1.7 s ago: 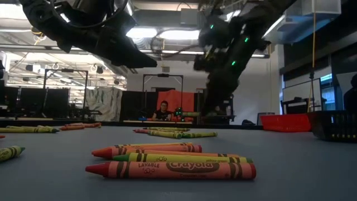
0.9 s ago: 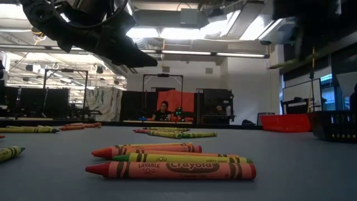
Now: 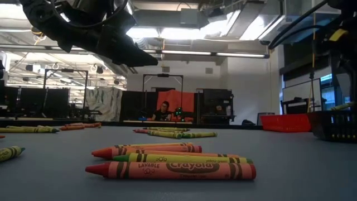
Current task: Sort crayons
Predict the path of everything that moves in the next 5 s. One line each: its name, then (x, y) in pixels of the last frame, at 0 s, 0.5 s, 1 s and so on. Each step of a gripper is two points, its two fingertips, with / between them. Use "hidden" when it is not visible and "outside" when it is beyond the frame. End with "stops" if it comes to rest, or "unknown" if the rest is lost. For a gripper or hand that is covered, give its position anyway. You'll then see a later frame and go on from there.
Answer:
yellow-wrapped crayon: (347, 105) (344, 127) (343, 136) stops
yellow-wrapped crayon: (175, 130) (175, 130) (175, 130) (175, 130) (175, 130) (175, 130) (175, 130) (175, 130) (179, 117) (208, 99) (243, 81)
robot's right gripper: outside (334, 79)/(331, 82) (261, 70)/(261, 71) (219, 93)/(217, 94) (198, 108)/(199, 108) (182, 118)/(184, 118) (185, 132)/(186, 131) (186, 132)/(186, 132) (188, 120)/(188, 120) (211, 92)/(211, 92) (250, 67)/(250, 67)

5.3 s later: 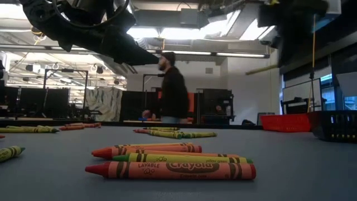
yellow-wrapped crayon: (264, 69) (293, 93) (322, 116) (346, 135) stops
robot's left gripper: (159, 62)/(157, 60) (159, 62)/(157, 60) (159, 62)/(157, 60) (159, 62)/(157, 60) (159, 60)/(158, 59) (159, 60)/(158, 59) (159, 60)/(158, 59) (159, 60)/(158, 59) (159, 60)/(158, 59) (159, 61)/(158, 59) (153, 77)/(154, 76)
robot's right gripper: (283, 66)/(282, 67) (347, 89)/(346, 90) outside outside (295, 64)/(292, 69) (248, 88)/(248, 88) (215, 105)/(215, 105) (196, 114)/(197, 113) (181, 118)/(180, 117) (186, 120)/(185, 119) (202, 105)/(201, 105)

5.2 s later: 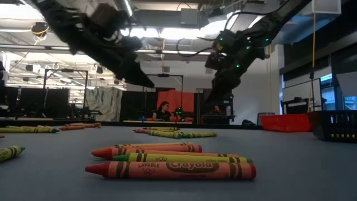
yellow-wrapped crayon: (165, 128) (165, 128) (165, 128) (165, 128) (164, 128) (166, 101) (176, 70) (178, 58) (178, 54) (193, 57) (264, 72)
robot's left gripper: (152, 88)/(154, 87) (157, 113)/(159, 113) (159, 122)/(160, 122) (158, 131)/(159, 131) (158, 132)/(158, 132) (163, 103)/(163, 103) (171, 71)/(171, 71) (178, 54)/(178, 54) (179, 52)/(179, 52) (179, 52)/(178, 52) (177, 59)/(176, 59)
robot's right gripper: (206, 100)/(205, 100) (200, 85)/(199, 86) (190, 69)/(186, 71) (187, 62)/(183, 64) (186, 67)/(183, 67) (185, 65)/(186, 65) (196, 51)/(196, 52) (187, 44)/(185, 47) (185, 41)/(185, 42) (191, 45)/(190, 45) (251, 59)/(251, 60)

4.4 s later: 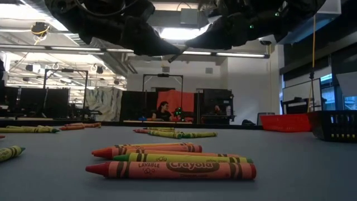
yellow-wrapped crayon: (178, 54) (249, 69) (320, 85) (329, 102) (338, 119) (345, 133) stops
yellow-wrapped green crayon: (158, 128) (158, 128) (158, 128) (158, 128) (158, 128) (158, 128) (158, 128) (158, 128) (166, 110) (183, 70) (183, 61)
robot's left gripper: (179, 51)/(178, 51) (177, 59)/(176, 59) (176, 61)/(175, 60) (176, 61)/(175, 61) (162, 82)/(164, 84) (149, 106)/(150, 105) (153, 126)/(154, 126) (153, 133)/(153, 133) (161, 109)/(161, 109) (178, 73)/(178, 73) (183, 61)/(183, 61)
robot's right gripper: (187, 43)/(187, 44) (236, 57)/(235, 58) (316, 78)/(316, 79) (344, 102)/(342, 104) (266, 77)/(265, 83) (210, 47)/(210, 51) (206, 41)/(207, 46) (202, 56)/(203, 59) (201, 60)/(202, 64) (199, 51)/(199, 57) (192, 55)/(192, 59)

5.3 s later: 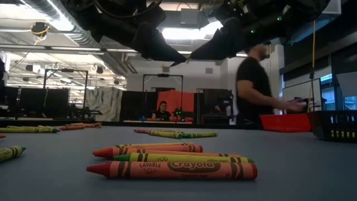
yellow-wrapped green crayon: (183, 61) (185, 54) (195, 49) (218, 122) (233, 128) (249, 135) (249, 135) (249, 135) (261, 99) (310, 75) (351, 104)
robot's left gripper: (184, 59)/(184, 59) (184, 59)/(184, 58) (182, 63)/(183, 63) (180, 67)/(181, 67) stops
robot's right gripper: (191, 56)/(191, 57) (190, 52)/(190, 52) (201, 51)/(201, 51) (220, 45)/(220, 45) (239, 92)/(238, 94) (244, 125)/(244, 125) (243, 134)/(242, 134) (244, 138)/(244, 138) (257, 95)/(256, 95) (306, 72)/(306, 73) (354, 104)/(354, 104)

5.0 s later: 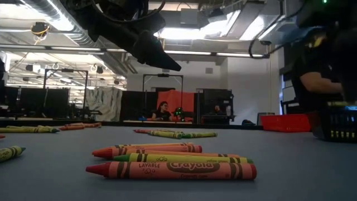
yellow-wrapped green crayon: (351, 104) (347, 128) (346, 132) stops
red crayon: (151, 132) (151, 132) (151, 132) (151, 132) (151, 132) (152, 130) (153, 125) (164, 104) (175, 85) (179, 78) (186, 64)
yellow-wrapped crayon: (162, 131) (162, 131) (162, 131) (162, 131) (162, 131) (169, 131) (186, 130) (196, 130) (200, 130) stops
orange crayon: hidden hidden hidden hidden hidden hidden (206, 131) (212, 130) (218, 130) stops
robot's left gripper: (179, 69)/(179, 69) (179, 69)/(179, 69) (158, 96)/(156, 96) (139, 114)/(137, 114) (142, 128)/(139, 128) (139, 135)/(138, 135) (139, 133)/(138, 133) (151, 103)/(150, 103) (166, 87)/(165, 87) (168, 84)/(167, 84) (175, 71)/(175, 71)
robot's right gripper: (354, 104)/(354, 104) (345, 92)/(344, 98) (248, 37)/(245, 43) (215, 60)/(214, 61) (212, 62)/(212, 62) (212, 62)/(211, 62) (212, 63)/(211, 63) (216, 76)/(219, 75) (223, 117)/(229, 114) (216, 109)/(221, 107) (205, 64)/(204, 65)

